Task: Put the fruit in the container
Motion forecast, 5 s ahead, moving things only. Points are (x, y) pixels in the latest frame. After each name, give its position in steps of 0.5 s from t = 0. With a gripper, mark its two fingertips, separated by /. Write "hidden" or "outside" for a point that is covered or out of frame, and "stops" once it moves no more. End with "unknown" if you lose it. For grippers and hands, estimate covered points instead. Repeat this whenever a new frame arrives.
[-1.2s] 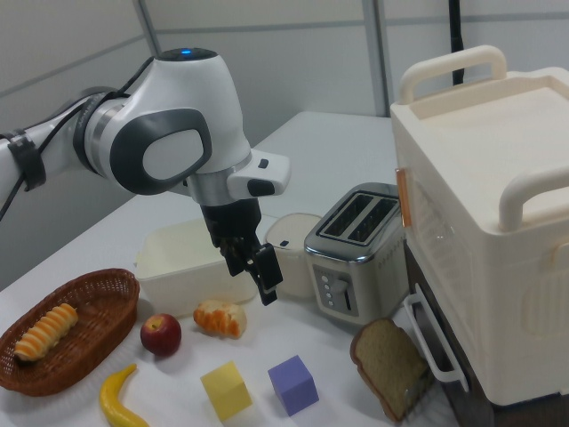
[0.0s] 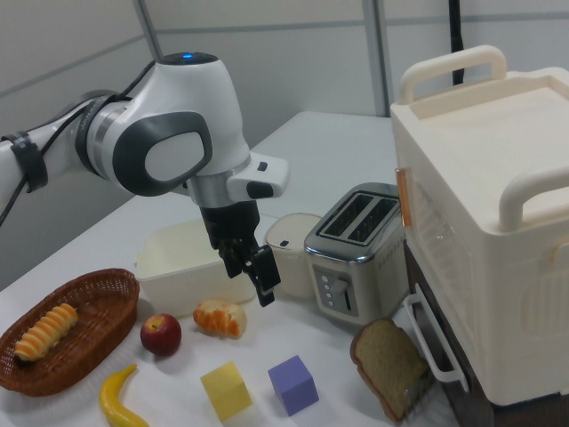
red apple: (161, 334) (161, 334) (161, 334) (161, 334) (161, 334) (161, 334) (161, 334) (161, 334) (159, 334) (161, 302) (165, 261)
gripper: (268, 304)/(239, 278) (265, 308)/(235, 283) (267, 311)/(237, 287) (263, 312)/(233, 288) (264, 313)/(234, 289) (264, 314)/(234, 290) (238, 317)/(208, 298) (182, 327)/(159, 312) (175, 332)/(158, 314) (170, 338)/(155, 323) (161, 293)/(142, 275)

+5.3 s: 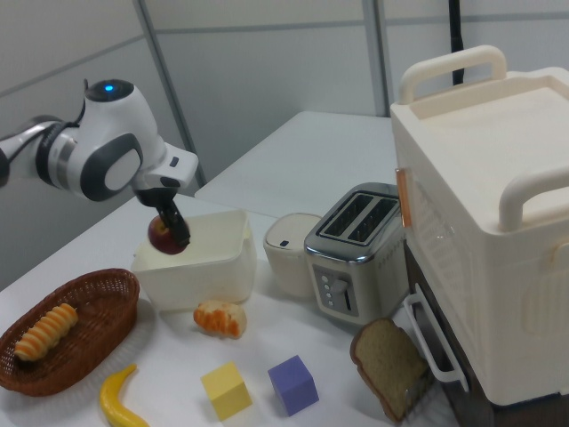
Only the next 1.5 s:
red apple: (168, 234) (187, 255) (210, 265) (235, 261)
gripper: (184, 245)/(170, 221) (208, 268)/(198, 246) (208, 266)/(196, 239) (203, 257)/(192, 231)

